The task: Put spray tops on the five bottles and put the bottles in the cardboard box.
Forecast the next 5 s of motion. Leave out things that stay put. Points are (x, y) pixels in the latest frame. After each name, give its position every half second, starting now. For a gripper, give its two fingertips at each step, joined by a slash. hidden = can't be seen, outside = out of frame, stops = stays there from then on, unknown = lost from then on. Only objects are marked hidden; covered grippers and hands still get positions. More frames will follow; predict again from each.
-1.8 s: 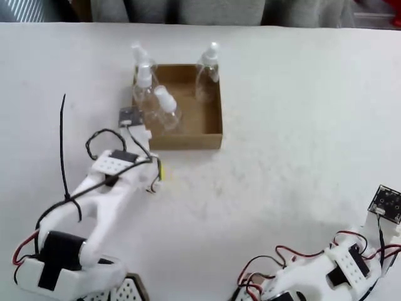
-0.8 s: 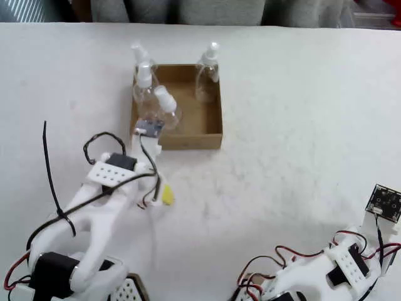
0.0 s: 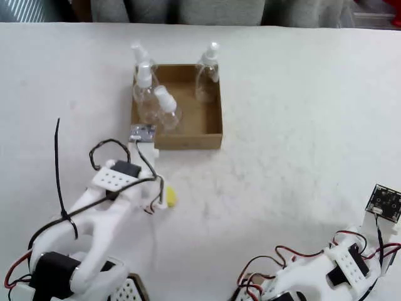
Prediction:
left gripper: (151, 198)/(172, 204) (150, 196)/(169, 201) (149, 195)/(167, 198) (149, 194)/(164, 196) (149, 194)/(162, 197) (148, 194)/(159, 196) (146, 193)/(155, 194) stops
right gripper: (333, 260)/(357, 274) (333, 260)/(357, 274) (333, 260)/(357, 274) (333, 260)/(357, 274) (330, 258)/(355, 270) (320, 248)/(345, 257) (305, 232)/(331, 239) (306, 223)/(331, 230) (317, 213)/(343, 218) (320, 213)/(346, 218) (316, 214)/(342, 217)

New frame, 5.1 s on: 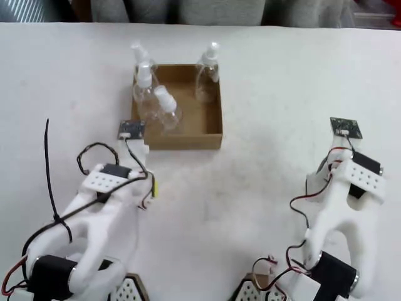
right gripper: (315, 214)/(341, 217) (314, 211)/(340, 214) (314, 212)/(340, 215) (314, 213)/(341, 215) (314, 214)/(340, 216) (312, 217)/(339, 217) (311, 219)/(337, 217) (311, 215)/(337, 213) (313, 201)/(339, 200) (316, 164)/(343, 169) (314, 119)/(343, 127)

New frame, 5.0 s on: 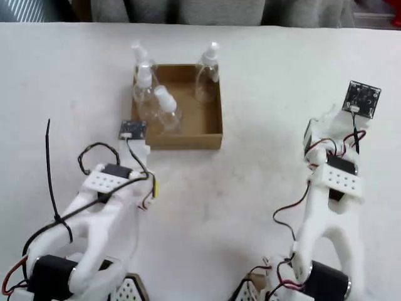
clear plastic bottle: (328, 123) (324, 95) (284, 119) (244, 133) (191, 160) (166, 179) (175, 174) (184, 169) (184, 169) (187, 167) (191, 164)
white spray top: hidden hidden hidden hidden (116, 49) (131, 27) (146, 43) (162, 58) (170, 76) (175, 90) (178, 110)
left gripper: (145, 193)/(155, 194) (145, 193)/(155, 194) (143, 193)/(154, 194) (121, 128)/(137, 127) (103, 43)/(133, 41) (113, 18)/(152, 19) (131, 36)/(166, 37) (149, 53)/(181, 55) (159, 70)/(187, 72) (165, 87)/(190, 90) (168, 109)/(192, 112)
right gripper: (314, 119)/(343, 127) (310, 84)/(341, 90) (268, 108)/(300, 108) (227, 126)/(259, 122) (171, 161)/(201, 146) (147, 184)/(174, 164) (156, 178)/(182, 160) (164, 171)/(191, 156) (164, 171)/(191, 156) (167, 170)/(194, 154) (172, 167)/(199, 151)

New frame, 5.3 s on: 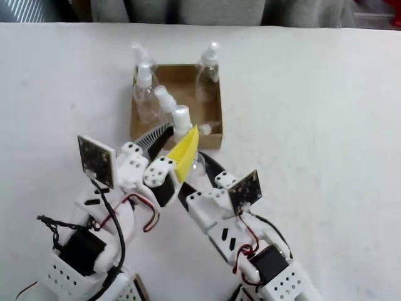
clear plastic bottle: (192, 166) (195, 165) (197, 164) (198, 163) (199, 162) (199, 162) (199, 163) (200, 163) (198, 164) stops
white spray top: (182, 124) (189, 131) (191, 134) (191, 133) (193, 134) (193, 137) (195, 144) (200, 153) (199, 158) stops
left gripper: (173, 122)/(196, 125) (180, 128)/(202, 133) (182, 130)/(204, 136) (182, 129)/(205, 135) (184, 130)/(207, 135) (184, 134)/(207, 139) (185, 140)/(209, 147) (189, 145)/(215, 156) (190, 148)/(213, 160) stops
right gripper: (173, 168)/(199, 152) (177, 166)/(204, 151) (179, 165)/(206, 150) (180, 163)/(207, 149) (181, 162)/(209, 148) (180, 162)/(209, 149) (181, 162)/(207, 147) (182, 161)/(205, 143) (180, 161)/(201, 145) stops

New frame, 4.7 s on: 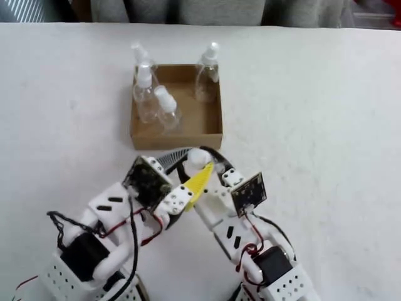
clear plastic bottle: (197, 165) (197, 165) (197, 165) (198, 165) (197, 167) (201, 164) (202, 164) (201, 166) (201, 166) (203, 164) (217, 152)
white spray top: (199, 159) (199, 157) (198, 153) (203, 154) (202, 156) (206, 152) (206, 154) (205, 155) (205, 155) (208, 154) (226, 146)
left gripper: (192, 148)/(213, 162) (193, 147)/(213, 162) (191, 142)/(213, 157) (196, 144)/(216, 160) (195, 147)/(214, 164) (199, 144)/(218, 160) (191, 139)/(224, 176) (190, 140)/(228, 177) (161, 115)/(187, 133) (134, 100)/(150, 104) (117, 131)/(126, 132)
right gripper: (179, 162)/(200, 147) (178, 162)/(204, 147) (179, 161)/(205, 147) (179, 162)/(207, 148) (179, 163)/(207, 150) (182, 161)/(211, 149) (183, 161)/(214, 149) (182, 162)/(213, 149) (181, 162)/(213, 149) (184, 159)/(215, 147) (198, 144)/(226, 133)

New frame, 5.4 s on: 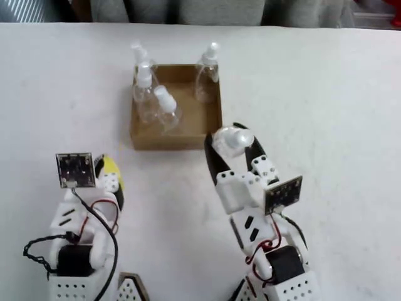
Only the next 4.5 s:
clear plastic bottle: (228, 142) (220, 115) (213, 93) (205, 92) (200, 91) (204, 90) (204, 91) (203, 94) (205, 96) (208, 97)
white spray top: (240, 139) (229, 108) (219, 83) (209, 79) (202, 75) (207, 75) (207, 76) (206, 78) (209, 80) (212, 82)
left gripper: (103, 155)/(107, 156) (105, 162)/(109, 161) (107, 167)/(111, 167) (109, 169)/(113, 168) stops
right gripper: (209, 133)/(234, 123) (201, 105)/(235, 99) (194, 84)/(233, 80) (189, 85)/(222, 80) (186, 86)/(214, 80) (191, 85)/(217, 80) (191, 86)/(218, 80) (190, 90)/(219, 83) (191, 91)/(220, 85) (193, 87)/(222, 82)

